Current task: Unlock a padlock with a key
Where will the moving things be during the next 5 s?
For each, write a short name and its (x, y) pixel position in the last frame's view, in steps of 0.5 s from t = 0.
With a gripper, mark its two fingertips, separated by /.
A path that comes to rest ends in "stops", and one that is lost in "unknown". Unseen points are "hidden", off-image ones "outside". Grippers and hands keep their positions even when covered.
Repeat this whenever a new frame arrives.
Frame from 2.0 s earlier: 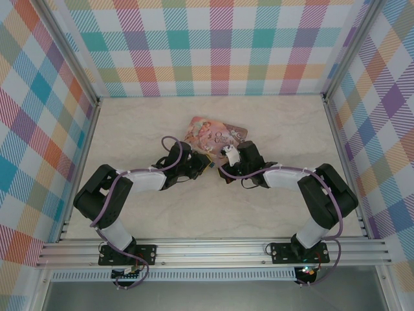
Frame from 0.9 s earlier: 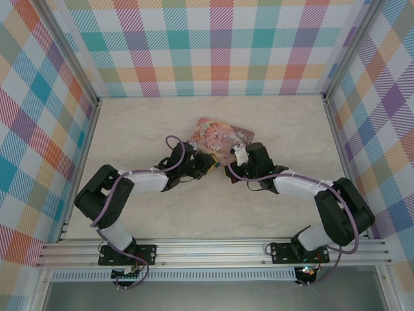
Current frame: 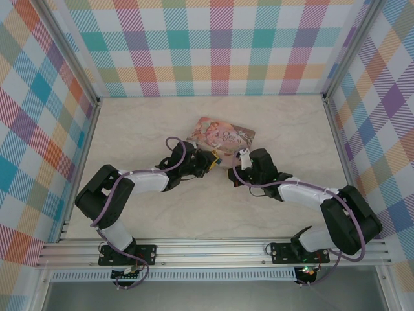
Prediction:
robot's right gripper: (229, 170)/(229, 170) (228, 165)/(228, 165) (227, 163)/(227, 163) (226, 162)/(227, 162) (225, 161)/(225, 161) (224, 159)/(224, 159) (222, 159)/(222, 159) (220, 160)/(220, 160) (221, 159)/(221, 159) (220, 159)/(220, 159) (218, 160)/(218, 160)

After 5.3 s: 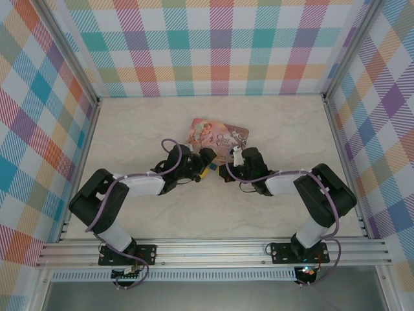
pink illustrated tin box: (217, 141) (213, 143) (210, 145) stops
robot's left gripper: (207, 164)/(215, 152) (197, 169)/(201, 159) (201, 171)/(205, 162) (204, 169)/(205, 165) (205, 168)/(206, 164) (206, 166)/(206, 165) stops
robot's right gripper: (218, 167)/(219, 167) (214, 170)/(214, 170) (212, 172)/(212, 172) (211, 171)/(211, 171) (211, 171)/(211, 171) (212, 167)/(217, 168) (226, 169)/(235, 160) (223, 176)/(226, 165) (218, 175)/(220, 169) (216, 171)/(216, 169) (215, 169)/(215, 169)

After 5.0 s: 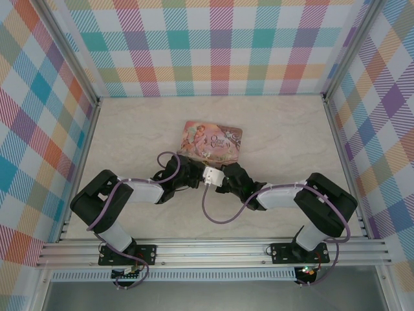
pink illustrated tin box: (210, 144) (209, 143) (209, 143) (208, 143) (205, 142) (202, 141) (198, 139) (194, 137) stops
small blue padlock: (206, 168) (205, 167) (205, 167) (205, 167) (203, 166) (202, 164) (200, 161) (198, 159) stops
small silver key: hidden (209, 172) (210, 171) (209, 171) (207, 170) (205, 169) (202, 167) (201, 165) (201, 165) hidden hidden
robot's left gripper: (207, 165)/(207, 164) (206, 164)/(206, 163) (206, 164)/(206, 163) (205, 165)/(205, 165) (201, 170)/(207, 162) (176, 163)/(185, 153) (161, 161)/(171, 150) (145, 152)/(156, 138) (153, 145)/(163, 131) (158, 144)/(167, 132) (160, 146)/(169, 133)
robot's right gripper: (215, 169)/(215, 169) (211, 169)/(211, 169) (212, 170)/(212, 170) (222, 171)/(231, 164) (229, 166)/(243, 161) (226, 149)/(241, 150) (211, 129)/(223, 129) (220, 134)/(235, 130) (203, 171)/(214, 165) (198, 161)/(209, 156) (197, 160)/(205, 156)

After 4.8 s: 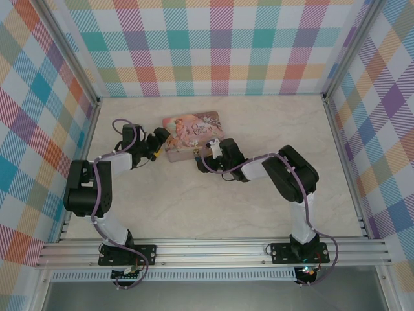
pink illustrated tin box: (193, 136) (193, 135) (193, 135) (197, 134) (202, 135) (205, 135) (206, 135) stops
small blue padlock: (198, 158) (197, 157) (198, 157) (204, 155) (212, 154) (215, 154) (216, 153) (217, 152) (217, 152) (219, 150) (223, 148)
small silver key: hidden hidden (198, 163) (203, 161) (210, 160) (214, 160) (214, 160) (215, 160) (215, 159) (216, 157) (220, 155)
robot's left gripper: (159, 145)/(168, 132) (160, 146)/(169, 133) (161, 146)/(170, 134) (168, 149)/(178, 137) (171, 145)/(183, 135) (192, 134)/(206, 127) (195, 137)/(209, 130) (196, 137)/(209, 131) (196, 137)/(210, 131) (198, 136)/(211, 131) (200, 137)/(213, 132)
robot's right gripper: (198, 161)/(206, 156) (197, 160)/(202, 157) (198, 158)/(200, 158) (205, 155)/(206, 155) (216, 155)/(217, 155) (218, 156)/(219, 156) (218, 156)/(219, 156) (219, 155)/(220, 155) (220, 153)/(221, 154) (221, 151)/(222, 151) (224, 146)/(225, 146)

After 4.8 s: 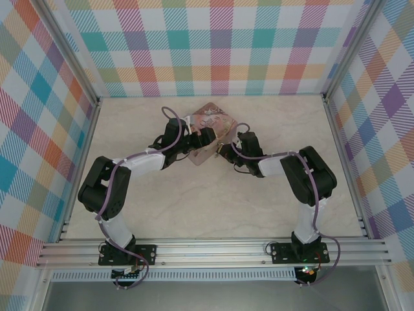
pink illustrated tin box: (206, 132) (207, 132) (207, 132) (204, 133) (195, 140) (189, 141) stops
small blue padlock: (220, 148) (229, 146) (237, 144) (246, 139) (250, 163) (230, 192) (226, 197) stops
small silver key: (217, 155) (225, 153) (233, 151) (244, 146) (248, 170) (230, 199) (226, 205) stops
robot's left gripper: (199, 136)/(212, 131) (201, 137)/(214, 132) (200, 136)/(214, 132) (194, 138)/(209, 133) (177, 139)/(192, 132) (161, 135)/(179, 128) (147, 142)/(165, 134) (133, 138)/(153, 130) (110, 144)/(134, 135) (108, 158)/(132, 150) (113, 163)/(137, 156)
robot's right gripper: (222, 148)/(223, 149) (225, 144)/(226, 144) (243, 141)/(243, 142) (248, 139)/(249, 140) (252, 163)/(254, 163) (233, 192)/(234, 192) (225, 196)/(231, 198) (236, 180)/(247, 182) (264, 159)/(287, 159) (279, 164)/(301, 165) (272, 155)/(294, 154)

